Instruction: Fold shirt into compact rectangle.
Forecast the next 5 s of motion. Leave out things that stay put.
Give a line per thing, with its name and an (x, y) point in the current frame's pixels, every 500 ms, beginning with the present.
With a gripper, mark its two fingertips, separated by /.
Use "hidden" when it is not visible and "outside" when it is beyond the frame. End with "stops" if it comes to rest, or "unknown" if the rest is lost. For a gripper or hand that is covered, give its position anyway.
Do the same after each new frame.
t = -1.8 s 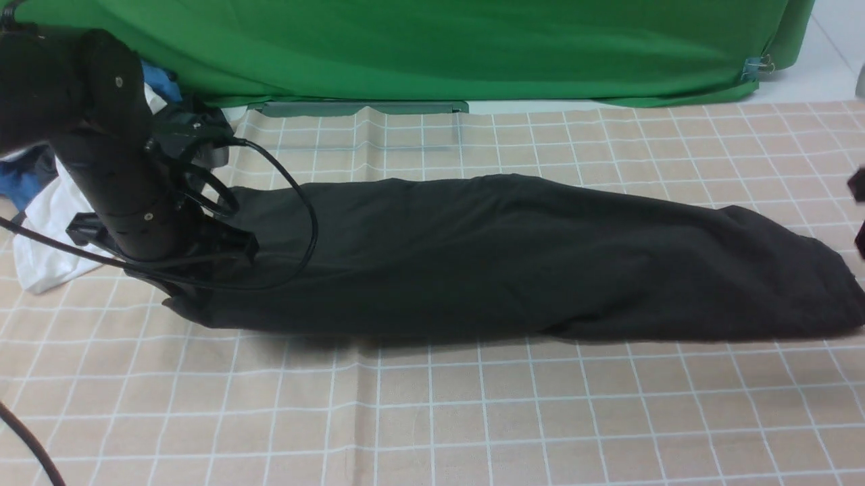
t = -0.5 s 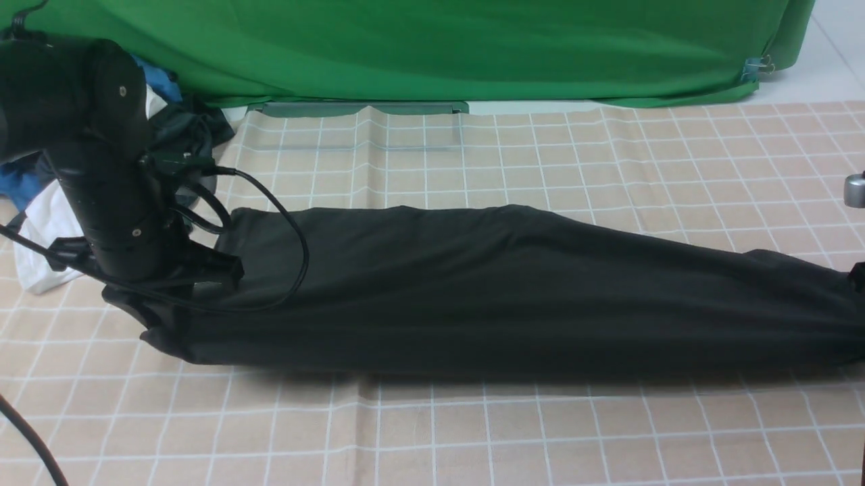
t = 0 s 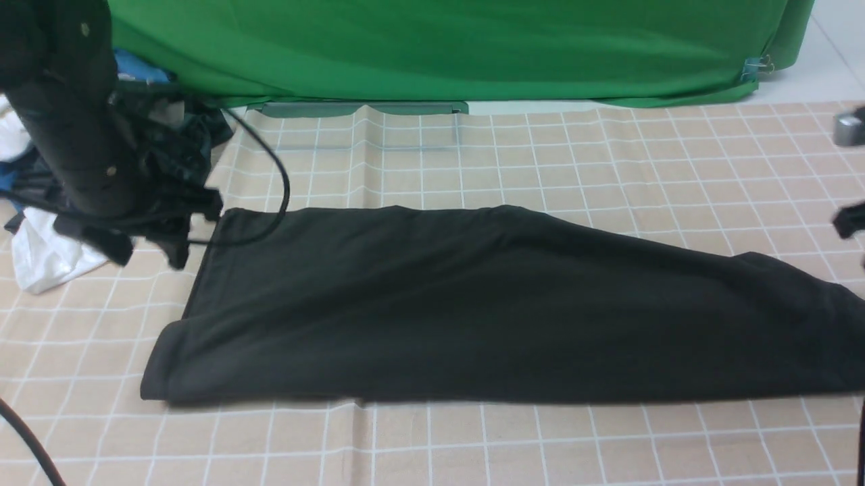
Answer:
dark grey shirt: (476, 312) (476, 312) (476, 312) (476, 312) (475, 310) (472, 305) (469, 300) (468, 297) (477, 297) (525, 293) (505, 287)
robot's left gripper: (134, 256)/(180, 261) (319, 275)/(320, 275) (249, 276)/(251, 276) (211, 198)/(223, 197) (229, 226)/(250, 227) (214, 183)/(217, 183) (164, 183)/(191, 187) (192, 206)/(194, 206) (161, 265)/(163, 265) (162, 270)/(164, 270) (183, 251)/(185, 251)
robot's right gripper: outside (703, 282)/(707, 281) (718, 251)/(724, 250) (762, 152)/(770, 151) (764, 161)/(772, 160) (767, 175)/(777, 172) (832, 250)/outside (805, 306)/outside (811, 330)/(831, 329) outside (692, 147)/(704, 148)

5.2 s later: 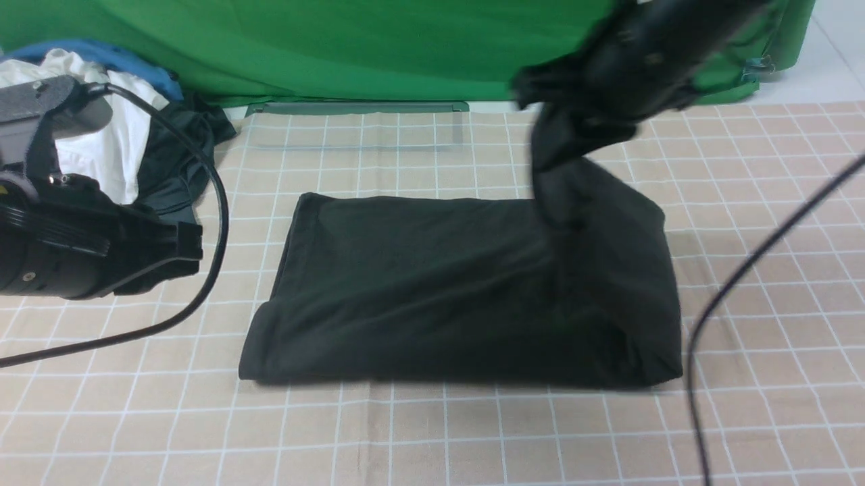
dark grey shirt: (472, 285) (456, 287) (440, 290) (437, 290) (437, 290) (436, 290) (432, 291) stops
robot's left gripper: (186, 254)/(189, 254) (202, 275)/(204, 275) (201, 304)/(203, 304) (288, 227)/(290, 227) (321, 257)/(360, 262) (339, 258)/(344, 259) (310, 213)/(315, 214) (293, 266)/(311, 269) (295, 233)/(335, 239) (320, 261)/(327, 263) (318, 177)/(322, 178)
robot's right gripper: (546, 155)/(557, 155) (330, 225)/(351, 226) (356, 205)/(394, 197) (512, 175)/(515, 174) (524, 217)/(527, 216) (522, 213)/(525, 210) (521, 212)/(524, 210) (519, 209)/(522, 207) (518, 207)/(521, 205) (517, 206)/(520, 204) (513, 199)/(516, 197)

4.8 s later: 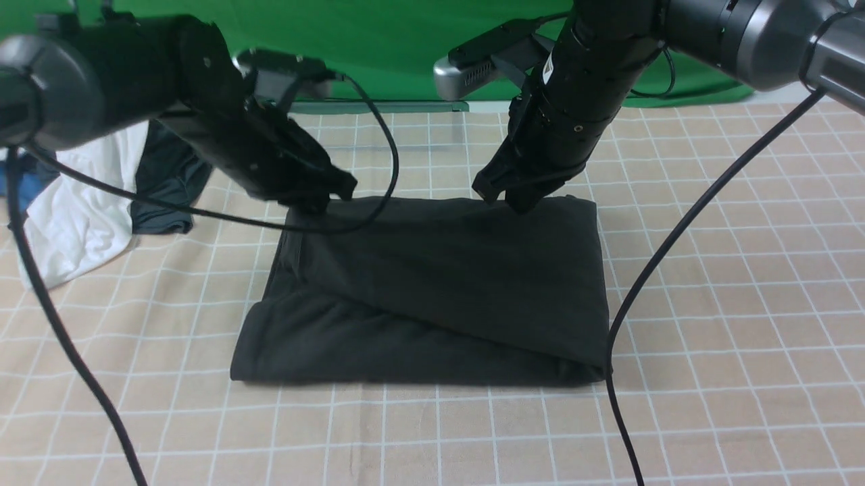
robot's left gripper: (316, 205)/(320, 206) (316, 220)/(320, 221) (275, 225)/(312, 234) (272, 275)/(309, 280) (295, 297)/(312, 298) (281, 293)/(287, 294) (256, 308)/(268, 309) (279, 273)/(287, 275) (322, 322)/(323, 322) (285, 250)/(286, 250) (218, 302)/(220, 302)
robot's right gripper: (516, 203)/(519, 201) (511, 197)/(514, 195) (514, 202)/(518, 199) (517, 208)/(522, 205) (512, 210)/(518, 207) (512, 210)/(518, 207) (519, 218)/(527, 212) (593, 236)/(604, 231) (571, 381)/(580, 376) (623, 237)/(627, 235) (564, 258)/(612, 248)

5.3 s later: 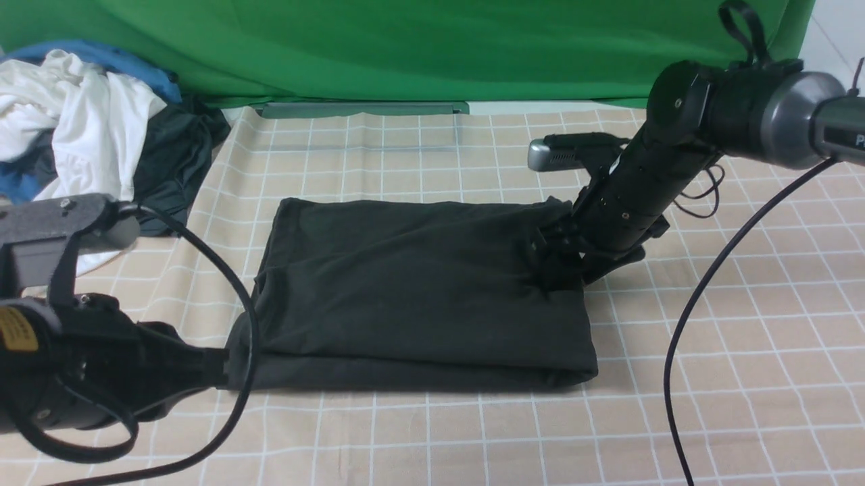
dark grey shirt: (418, 296) (458, 286) (510, 279) stops
robot's left gripper: (200, 371)/(203, 371) (199, 377)/(201, 377) (202, 351)/(204, 351) (196, 333)/(198, 333) (137, 283)/(140, 283) (89, 320)/(92, 321) (83, 316)/(86, 317) (25, 379)/(28, 379) (40, 412)/(43, 412) stops
robot's right gripper: (542, 285)/(581, 278) (594, 264)/(607, 261) (658, 249)/(685, 241) outside outside outside outside outside outside outside outside

